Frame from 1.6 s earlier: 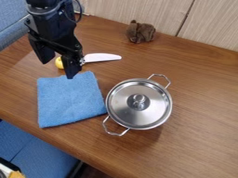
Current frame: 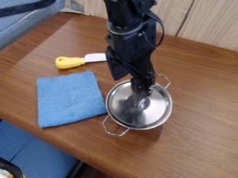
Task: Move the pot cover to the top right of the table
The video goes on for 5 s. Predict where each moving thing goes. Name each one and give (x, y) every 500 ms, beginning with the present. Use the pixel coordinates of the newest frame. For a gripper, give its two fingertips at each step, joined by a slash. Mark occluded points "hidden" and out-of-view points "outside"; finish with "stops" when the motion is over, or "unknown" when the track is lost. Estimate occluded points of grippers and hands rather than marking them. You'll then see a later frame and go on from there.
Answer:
steel pot lid: (139, 104) (139, 103) (137, 101) (135, 98) (146, 77) (160, 51) (178, 46) (187, 50) (188, 56) stops
steel pot with two handles: (138, 105) (138, 105) (137, 102) (137, 101) stops
black robot gripper: (119, 78)/(140, 99) (129, 89)/(148, 109) (133, 94)/(144, 105) (134, 93)/(140, 100) (144, 72)/(151, 79) (157, 46)/(165, 53) (176, 41)/(182, 46) (184, 46)/(192, 51) (182, 49)/(197, 59) (180, 40)/(199, 54) (178, 29)/(199, 43)

